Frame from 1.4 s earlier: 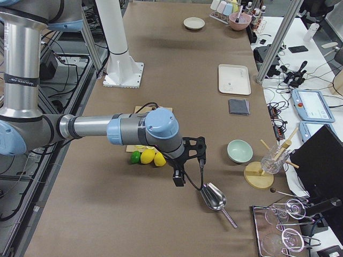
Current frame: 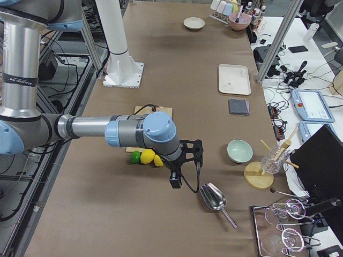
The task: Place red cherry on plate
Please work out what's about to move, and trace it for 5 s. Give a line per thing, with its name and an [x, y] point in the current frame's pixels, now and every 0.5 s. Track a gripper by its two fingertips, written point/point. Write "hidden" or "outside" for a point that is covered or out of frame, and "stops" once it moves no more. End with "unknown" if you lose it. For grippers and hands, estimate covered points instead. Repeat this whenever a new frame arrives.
cream round plate: [194, 23] [194, 23] [194, 23] [194, 23] [194, 23] [194, 23] [192, 22] [190, 22] [194, 24] [196, 30] [193, 45]
robot's left gripper: outside/[187, 0] [192, 8]/[191, 11] [190, 13]/[189, 15] [188, 15]/[186, 18] [186, 18]/[185, 20] [186, 19]/[185, 22] [186, 21]/[185, 22] [186, 22]/[186, 22] [189, 22]/[189, 23] [194, 23]/[194, 24] [194, 37]/[194, 37]

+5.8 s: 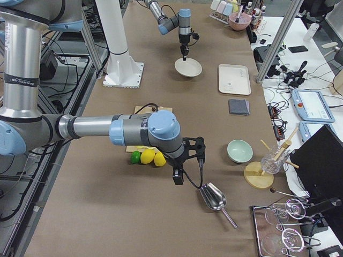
cream round plate: [188, 67] [185, 70] [183, 73] stops
robot's left gripper: [181, 62]/[181, 62] [177, 65]/[177, 65] [178, 67]/[178, 67] [182, 67]/[182, 68] [190, 47]/[191, 50] [191, 20]/[191, 22] [190, 2]/[189, 5] outside stops
robot's right gripper: [181, 159]/[182, 180] [181, 160]/[181, 181] [179, 161]/[179, 182] [179, 162]/[178, 183] [179, 161]/[179, 182] [178, 162]/[178, 183] [177, 162]/[176, 183] [175, 163]/[174, 184] [170, 159]/[170, 180] [174, 142]/[174, 159] [176, 111]/[175, 126]

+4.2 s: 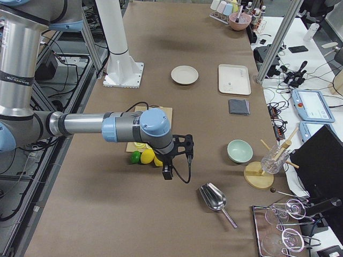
pair of dark red cherries: hidden hidden hidden [156, 111] [156, 111] [156, 111] [156, 111] [160, 105] [163, 99] [167, 93] [174, 83]
robot's right gripper: [171, 155]/[171, 175] [176, 129]/[176, 145] [173, 106]/[173, 119] [165, 100]/[167, 111] [158, 97]/[159, 107] [155, 100]/[155, 108] [155, 104]/[155, 110] [155, 108]/[155, 108] [157, 105]/[157, 105] [166, 91]/[166, 92] [180, 70]/[180, 70]

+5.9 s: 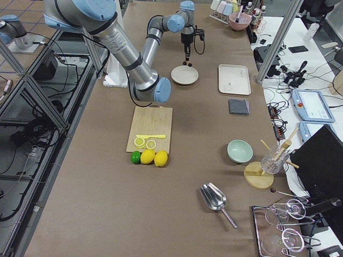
pair of dark red cherries: [188, 64] [185, 68] [183, 73] [182, 74] [181, 74] [181, 74] hidden [181, 74] stops
robot's left gripper: outside outside outside outside outside outside outside [189, 0]/[189, 4] [189, 4]/[189, 8] [189, 4]/[188, 8] [186, 3]/[185, 7]
robot's right gripper: [187, 61]/[187, 61] [189, 67]/[189, 67] [183, 70]/[183, 70] [181, 70]/[181, 70] [185, 64]/[186, 67] [195, 70]/[197, 80] [197, 104]/[201, 115] [193, 126]/[199, 140] [188, 130]/[193, 145] [185, 132]/[189, 148] [189, 135]/[193, 151]

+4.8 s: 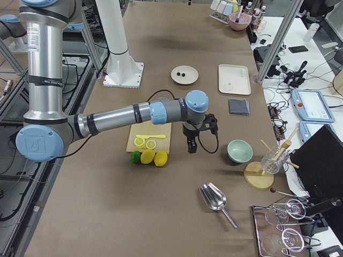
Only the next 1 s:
robot's right gripper: [187, 135]/[190, 151] [191, 135]/[194, 152] [191, 146]/[195, 164]

